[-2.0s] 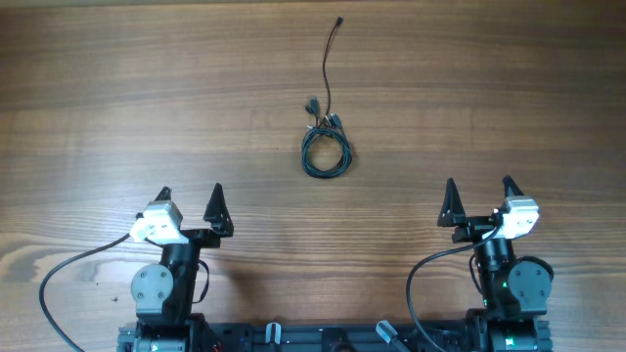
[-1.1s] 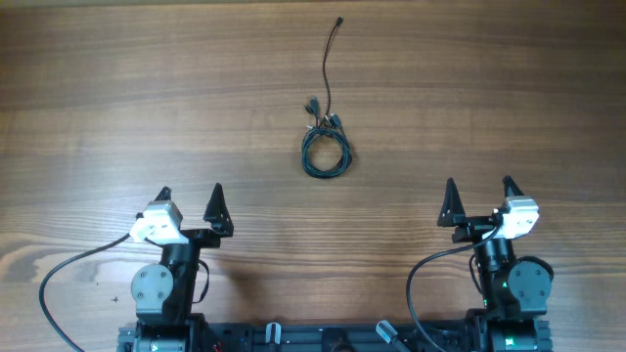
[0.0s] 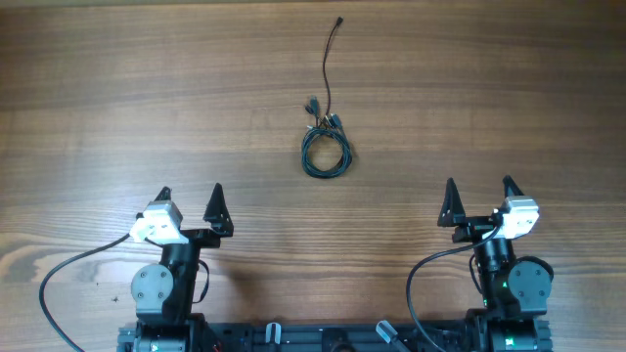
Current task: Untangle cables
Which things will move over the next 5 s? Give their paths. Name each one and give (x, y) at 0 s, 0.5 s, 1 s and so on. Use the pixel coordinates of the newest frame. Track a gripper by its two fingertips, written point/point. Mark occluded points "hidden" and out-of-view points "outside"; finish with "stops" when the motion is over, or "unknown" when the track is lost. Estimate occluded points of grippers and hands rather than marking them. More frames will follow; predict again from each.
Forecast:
robot's left gripper: (169, 189)/(217, 185) (169, 189)/(217, 185) (169, 189)/(217, 185) (169, 189)/(217, 185) (168, 189)/(217, 184) (175, 165)/(223, 157) (176, 176)/(224, 161) (212, 132)/(251, 119) (280, 145)/(310, 143) (301, 153)/(312, 153) (307, 157)/(307, 157)
robot's right gripper: (451, 180)/(504, 177) (451, 180)/(504, 177) (451, 180)/(504, 177) (451, 179)/(504, 178) (450, 182)/(499, 184) (452, 178)/(503, 183) (450, 165)/(501, 174) (441, 161)/(490, 168) (440, 160)/(488, 168) (439, 160)/(487, 169) (434, 159)/(481, 169)

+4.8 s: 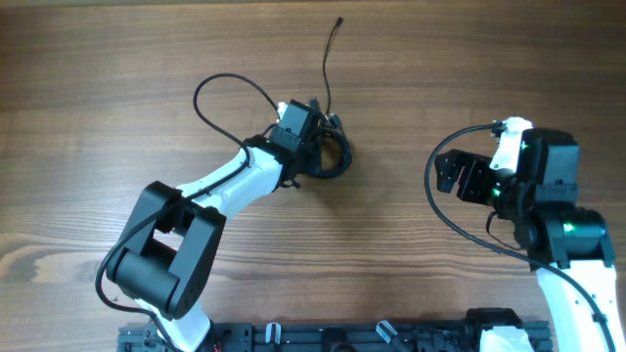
long thin black cable: (327, 135) (342, 147) (357, 157) (369, 163) (370, 154) (375, 161) (378, 166) stops
thick black cable: (326, 148) (343, 160) (357, 168) (367, 170) (357, 154) (350, 168) (348, 179) (348, 179) (348, 179) (349, 175) (336, 168)
thin black cable: (326, 150) (343, 161) (358, 169) (369, 173) (368, 158) (371, 165) (373, 172) (373, 172) (373, 172) (374, 167) (362, 157)
robot's left gripper: (304, 155)/(307, 155) (324, 166)/(325, 166) (340, 161)/(340, 161) (357, 161)/(357, 162) (318, 136)/(319, 136) (268, 147)/(280, 141) (296, 133)/(321, 131) (333, 149)/(357, 154) (348, 150)/(366, 156) (357, 154)/(359, 154) (325, 151)/(325, 151)
robot's right gripper: (438, 160)/(486, 169) (414, 153)/(454, 162) (383, 168)/(409, 174) (390, 172)/(393, 172) (405, 177)/(405, 177) (411, 185)/(411, 185) (388, 187)/(389, 187) (390, 186)/(390, 187) (390, 186)/(390, 186) (390, 186)/(390, 186) (429, 191)/(429, 191)

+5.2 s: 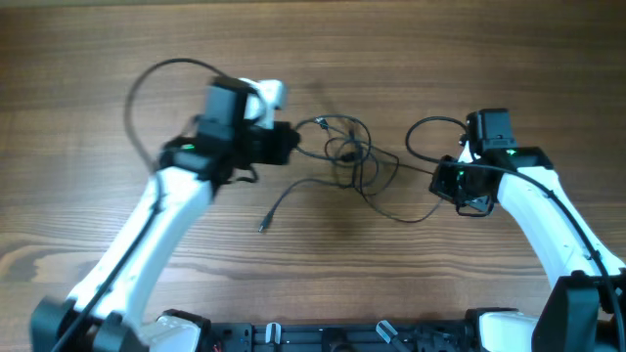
long thin black cable: (377, 171) (438, 164) (411, 140) (405, 134) (398, 132) (403, 115) (416, 99) (430, 96) (474, 139) (492, 188) (490, 189)
thick black cable: (326, 164) (385, 176) (379, 164) (376, 166) (373, 166) (372, 165) (378, 163) (383, 162) stops
thin black cable: (352, 153) (413, 158) (393, 135) (390, 138) (388, 142) (386, 143) (392, 140) (400, 139) stops
robot's left gripper: (295, 136)/(296, 136) (204, 113)/(210, 110) (268, 132)/(288, 126) (344, 152)/(366, 155) (355, 131)/(382, 132) (340, 150)/(365, 147) (327, 159)/(353, 154) (325, 160)/(353, 155) (325, 159)/(355, 154) (324, 163)/(353, 158) (296, 171)/(326, 163)
robot's right gripper: (442, 190)/(442, 190) (488, 144)/(489, 144) (411, 119)/(411, 119) (393, 102)/(393, 102) (387, 86)/(387, 86) (409, 50)/(410, 50) outside outside (595, 96)/(596, 97) (604, 100)/outside (504, 102)/(548, 124)

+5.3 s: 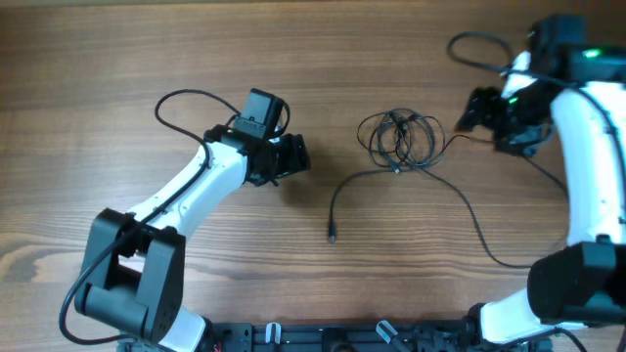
long thin black cable: (489, 190) (489, 190) (489, 190) (475, 163) (471, 149) (503, 176) (524, 178) stops
robot's left gripper: (279, 171)/(309, 160) (267, 178)/(301, 166) stops
robot's right gripper: (455, 130)/(492, 147) (415, 160)/(436, 173) (417, 158)/(426, 165) (402, 149)/(402, 149) (469, 85)/(470, 85) (586, 89)/(619, 124) (458, 121)/(490, 129) (407, 143)/(428, 144) (400, 154)/(409, 155) (405, 158)/(409, 158) (404, 172)/(405, 172)

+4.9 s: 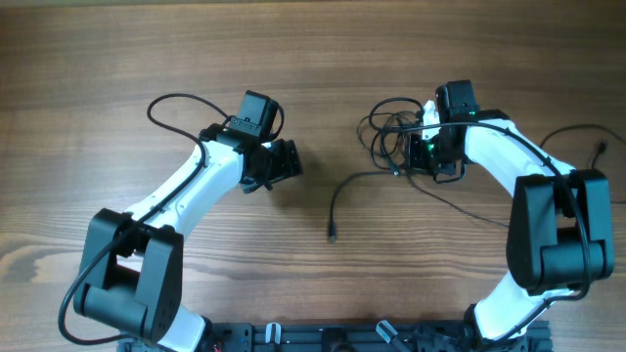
long thin black cable: (528, 179) (528, 164) (560, 158) (570, 174) (558, 171) stops
thick black cable: (384, 164) (387, 168) (387, 168) (387, 168) (387, 168) (383, 168) (376, 168) (375, 168) (375, 168) (374, 168) (370, 164)
thin black cable: (400, 142) (404, 148) (404, 148) (404, 148) (404, 148) (398, 147) (389, 147) (386, 147) (386, 147) (386, 146) (385, 140)
robot's right gripper: (407, 166)/(407, 167) (414, 108)/(414, 108) (572, 93)/(573, 94) (582, 107)/(620, 139) (485, 106)/(513, 117) (431, 141)/(453, 146) (418, 149)/(418, 149) (412, 154)/(425, 155) (409, 120)/(432, 120) (407, 141)/(425, 139) (410, 133)/(410, 133)

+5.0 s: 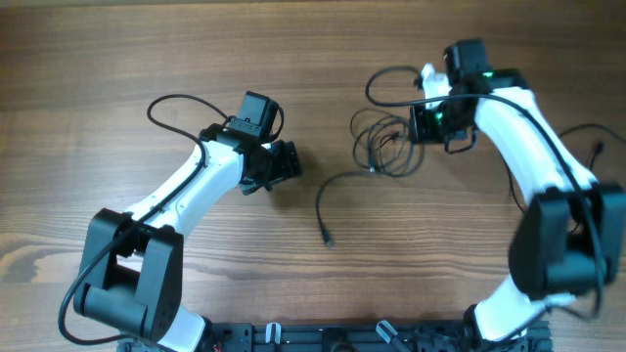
thick black cable: (370, 164) (355, 159) (339, 172) (317, 174) (319, 169) (335, 164) stops
thin black cable: (385, 140) (367, 129) (352, 154) (329, 148) (368, 136) (407, 145) (401, 147) (428, 158) (465, 172) (479, 178) (479, 178)
robot's left gripper: (266, 181)/(298, 169) (284, 168)/(317, 156) (306, 152)/(333, 140) (285, 165)/(298, 160) (235, 174)/(243, 170) (229, 173)/(229, 173) (246, 174)/(259, 164) (270, 176)/(296, 167) (277, 176)/(304, 169) stops
robot's right gripper: (410, 133)/(410, 133) (390, 122)/(390, 122) (348, 148)/(349, 147) (337, 135)/(337, 135) (421, 92)/(422, 91) (463, 112)/(464, 112) (430, 110)/(431, 110) (557, 112)/(557, 113) (564, 103)/(602, 136) (426, 116)/(448, 124) (383, 147)/(404, 157)

